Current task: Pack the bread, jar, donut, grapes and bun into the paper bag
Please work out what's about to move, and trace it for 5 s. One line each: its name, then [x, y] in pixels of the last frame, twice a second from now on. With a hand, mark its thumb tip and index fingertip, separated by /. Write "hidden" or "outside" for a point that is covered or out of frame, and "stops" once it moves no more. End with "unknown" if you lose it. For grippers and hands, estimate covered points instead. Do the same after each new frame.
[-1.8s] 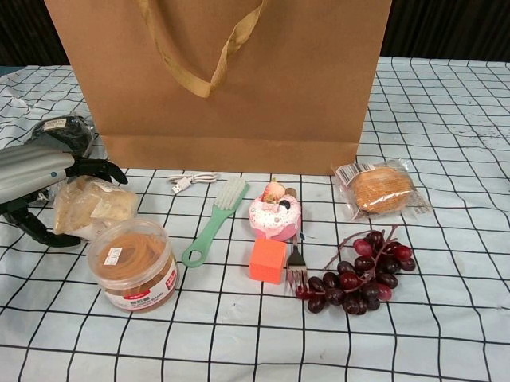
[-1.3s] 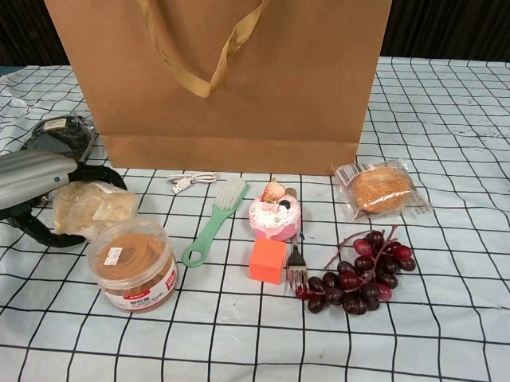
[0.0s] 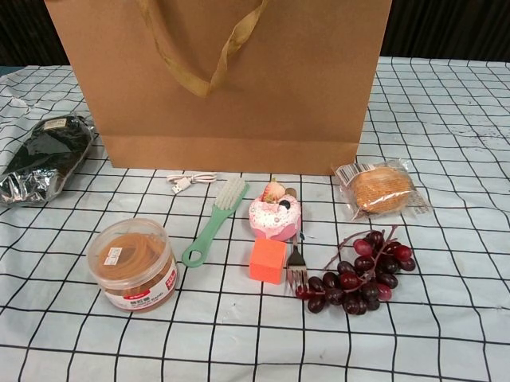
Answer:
clear plastic jar: [133, 265] [133, 265] [133, 265] [133, 265] [133, 265] [133, 265] [133, 265] [133, 265] [133, 261] [139, 165] [150, 10]
left robot hand: outside outside outside outside outside outside [30, 259]/[127, 169] [90, 294]/[182, 207] [109, 294]/[182, 230] [118, 196]/[184, 150] [127, 37]/[199, 0]

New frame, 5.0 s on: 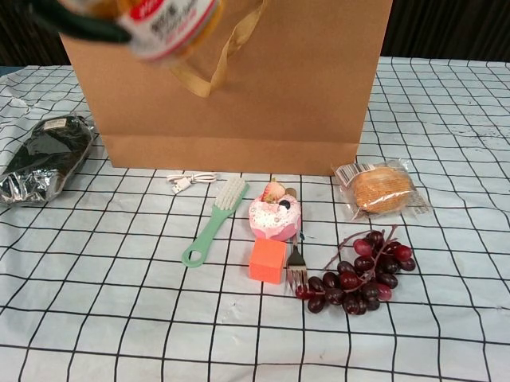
pink frosted donut: [275, 213] [275, 213] [275, 213] [275, 213] [275, 213] [275, 213] [275, 213] [275, 213] [275, 213] [277, 205] [285, 169]
left robot hand: [127, 37]/[199, 0] outside outside outside outside outside [125, 240]/[197, 154] [230, 233]/[285, 167] [263, 235]/[308, 184] [267, 228]/[304, 188] [273, 196]/[312, 148]

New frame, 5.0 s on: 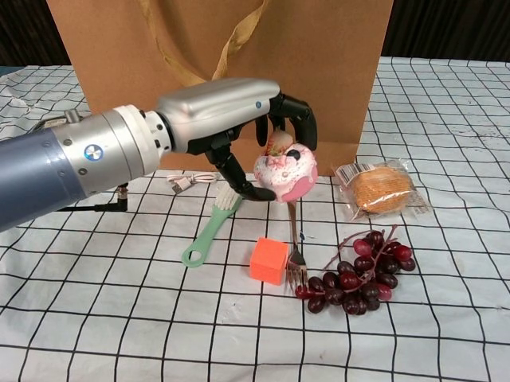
pink frosted donut: [285, 169] [318, 42] hidden hidden hidden hidden hidden hidden hidden hidden hidden
left robot hand: [273, 196]/[312, 148] [299, 88]/[351, 4] outside outside outside outside outside outside outside outside outside
right robot hand: outside outside outside outside outside outside outside [479, 235]/[411, 149] [413, 285]/[316, 202] [395, 295]/[305, 221] [385, 298]/[311, 241]

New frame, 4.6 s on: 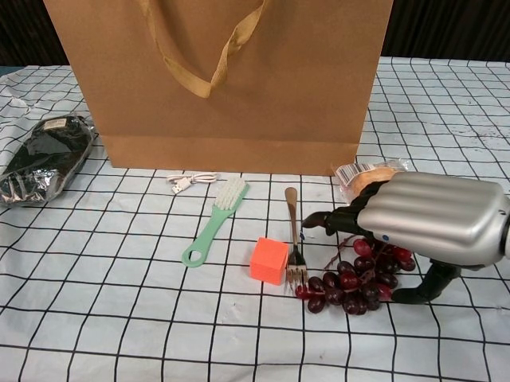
bunch of dark red grapes: [359, 275] [356, 275] [356, 271] [373, 256] [414, 164] hidden hidden hidden hidden hidden hidden
right robot hand: [394, 296]/[304, 224] [383, 298]/[312, 245] [378, 285]/[336, 261] [371, 266]/[341, 248] [416, 181]/[380, 159] outside outside outside outside outside outside

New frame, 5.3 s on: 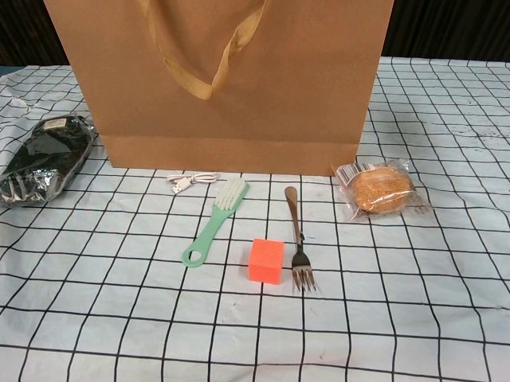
wrapped golden bun: [381, 189] [381, 189] [381, 189] [381, 192] [382, 194] [394, 174] hidden hidden hidden hidden hidden
right robot hand: outside [483, 168]/[460, 98] [414, 211]/[371, 145] [400, 212]/[362, 154] [392, 212]/[363, 168] [405, 193]/[379, 147] outside outside outside outside outside

